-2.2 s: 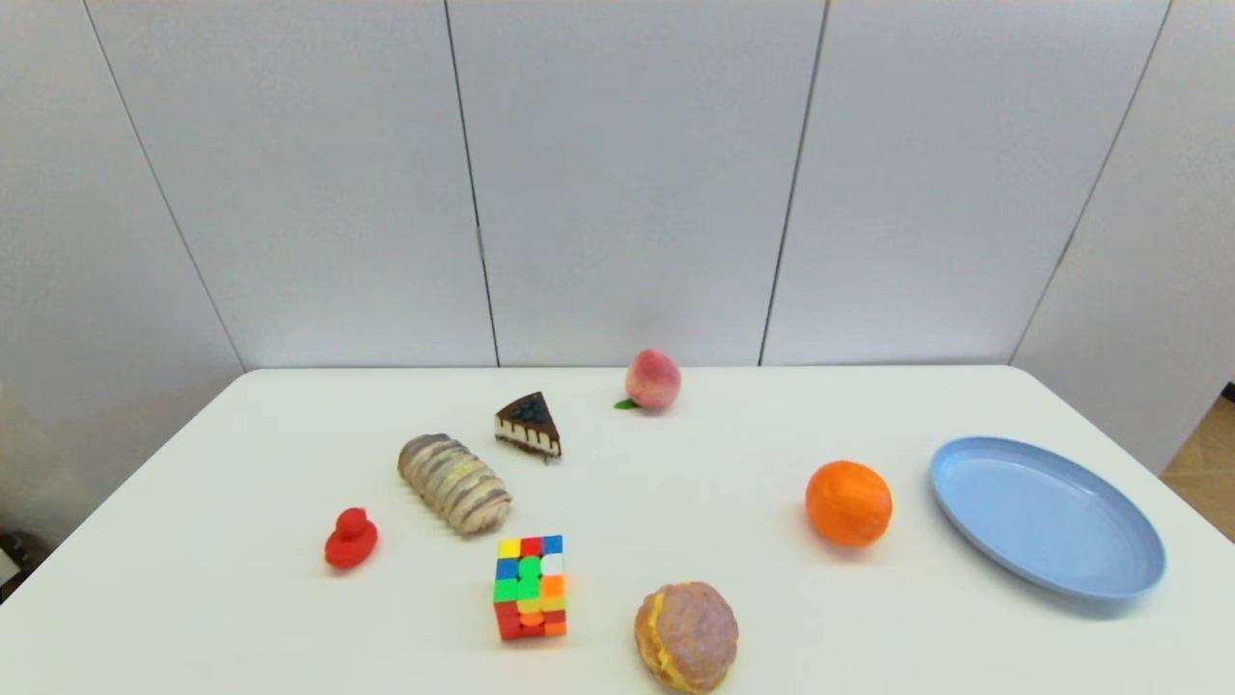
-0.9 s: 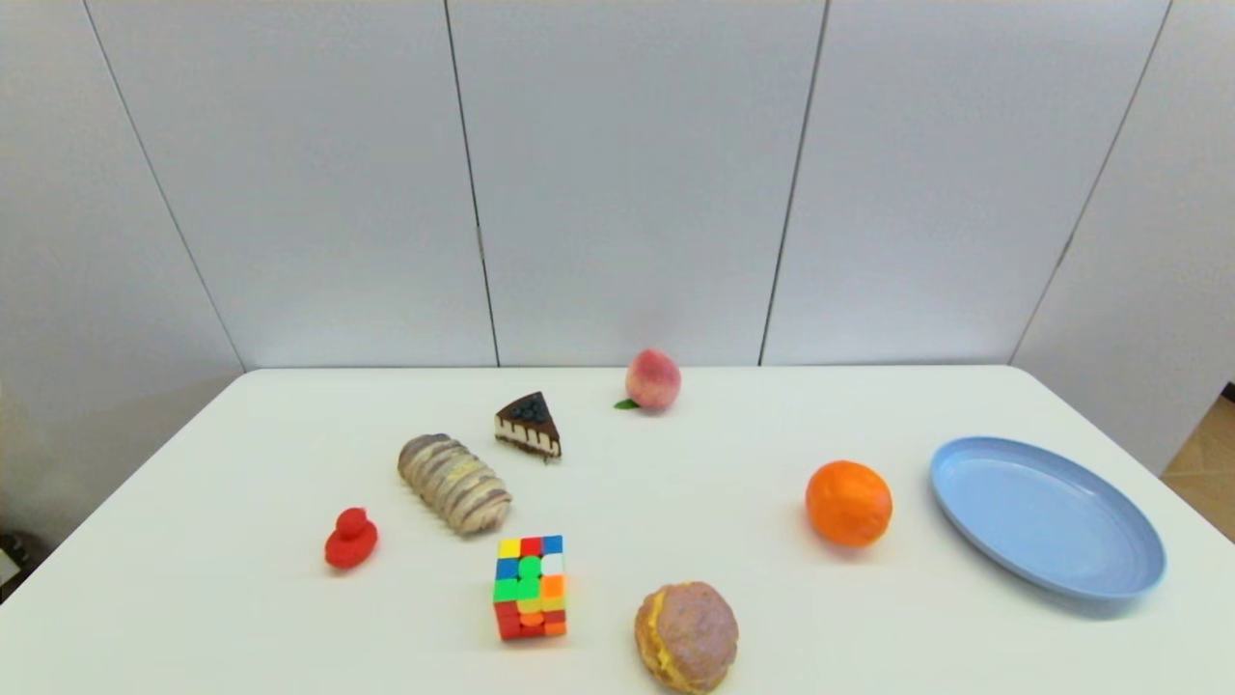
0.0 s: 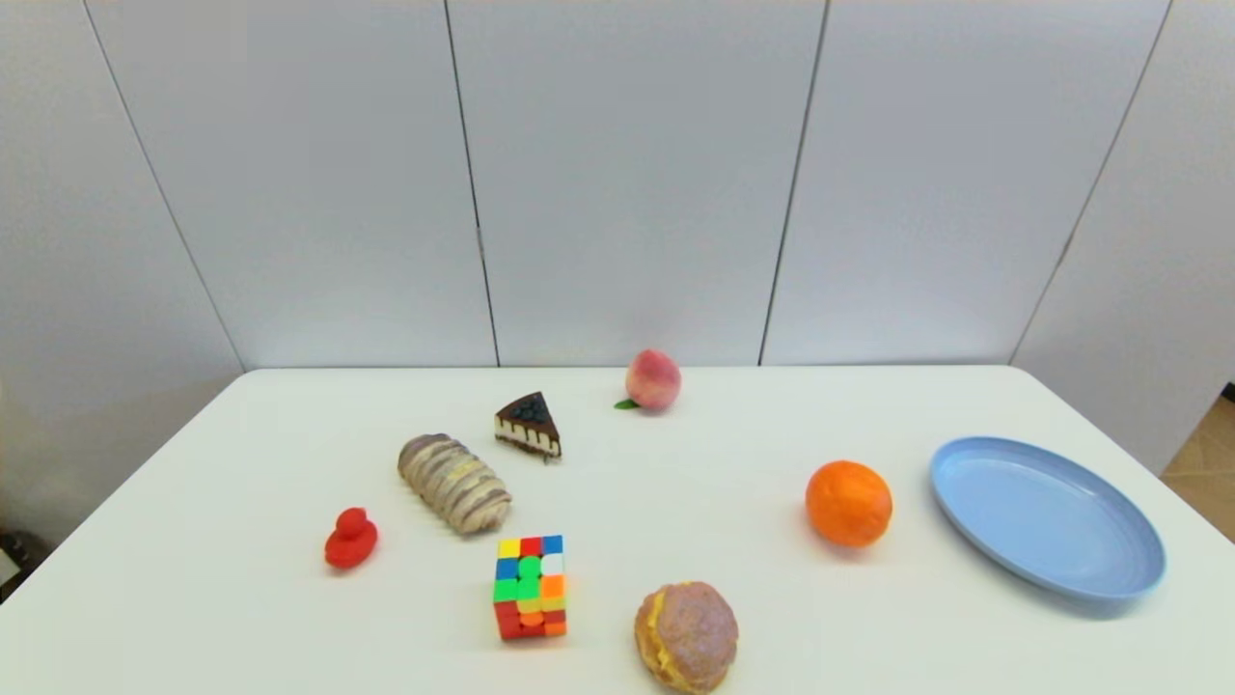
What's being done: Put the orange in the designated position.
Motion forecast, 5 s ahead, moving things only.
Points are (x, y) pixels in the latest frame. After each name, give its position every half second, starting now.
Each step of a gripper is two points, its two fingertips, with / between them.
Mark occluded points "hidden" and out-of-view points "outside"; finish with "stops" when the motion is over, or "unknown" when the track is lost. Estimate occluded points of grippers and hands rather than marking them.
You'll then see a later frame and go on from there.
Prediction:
robot's left gripper: outside outside/(47, 572) (148, 407)/(257, 465) (411, 349)/(477, 416) (593, 355)/(638, 429) (713, 371)/(758, 449) (785, 406)/(831, 492) (831, 419)/(879, 511) (846, 437)/(894, 530) (843, 457)/(892, 548) (839, 464)/(887, 555)

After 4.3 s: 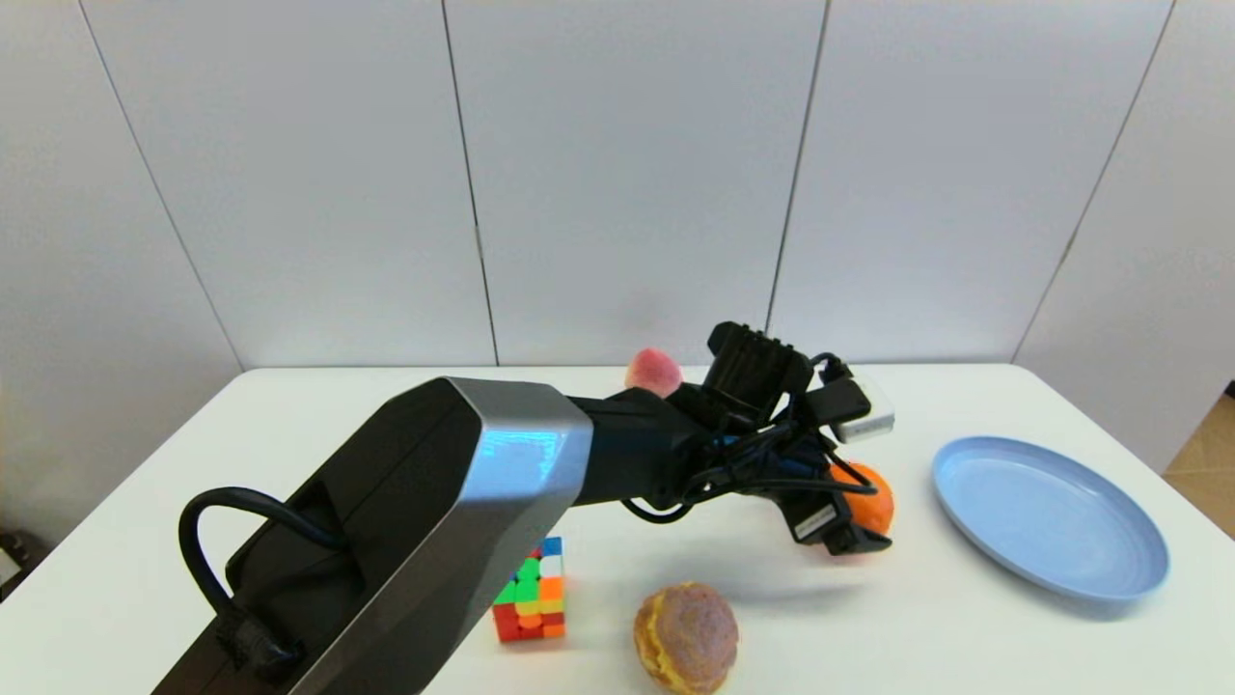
orange: (849, 504) (849, 504) (849, 504) (849, 504) (849, 504) (849, 504) (849, 497) (849, 490) (791, 455) (574, 347) (394, 322)
robot's left gripper: (844, 450)/(893, 542) (840, 461)/(889, 552) (837, 469)/(885, 559) (841, 465)/(889, 555) (844, 461)/(894, 550) (846, 465)/(895, 554) (850, 467)/(900, 557) (862, 484)/(897, 547) (834, 435)/(869, 497) (612, 329)/(636, 383) (413, 300)/(437, 346)

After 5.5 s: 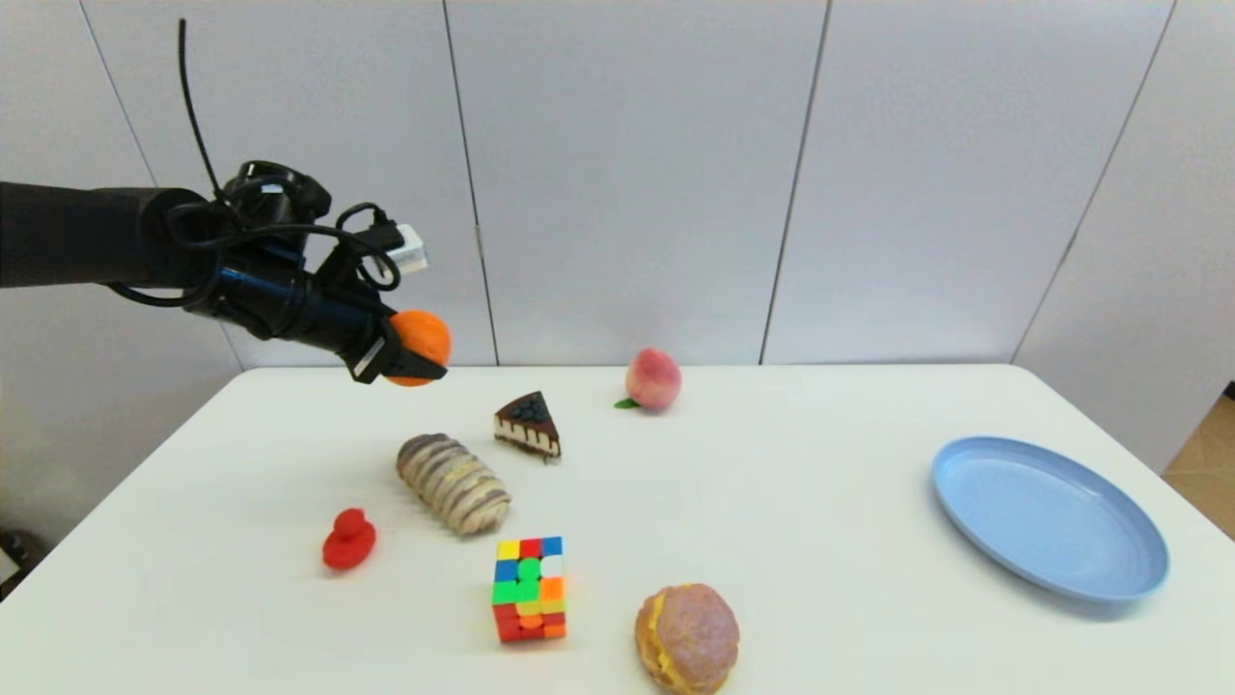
orange: (413, 347) (445, 361) (460, 376) (464, 384) (464, 387) (465, 390) stops
robot's left gripper: (418, 329)/(441, 368) (454, 341)/(475, 375) (468, 362)/(488, 394) (470, 373)/(489, 405) (471, 375)/(490, 406) (472, 374)/(491, 406) (473, 376)/(492, 408) (471, 374)/(493, 412) (469, 371)/(495, 413) (448, 326)/(479, 372) (320, 233)/(369, 288)

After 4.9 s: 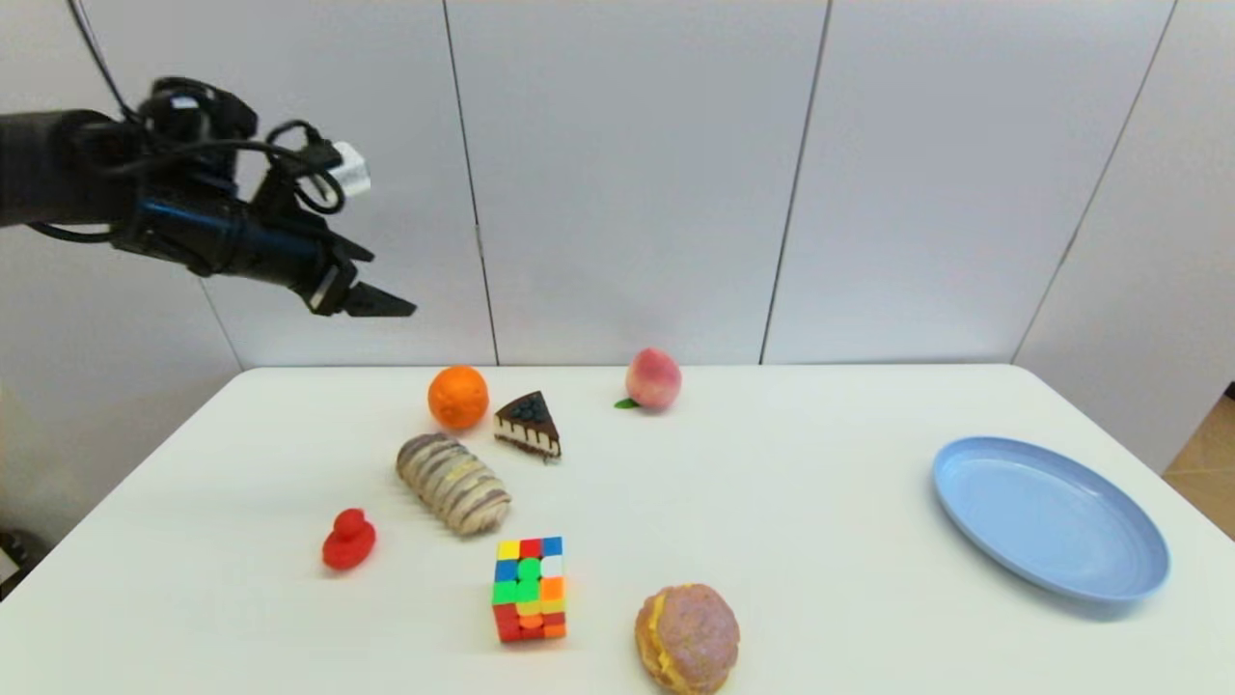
robot's left gripper: (366, 249)/(407, 301) (162, 238)/(239, 306) outside/(64, 431) outside/(51, 653) outside outside outside outside stops

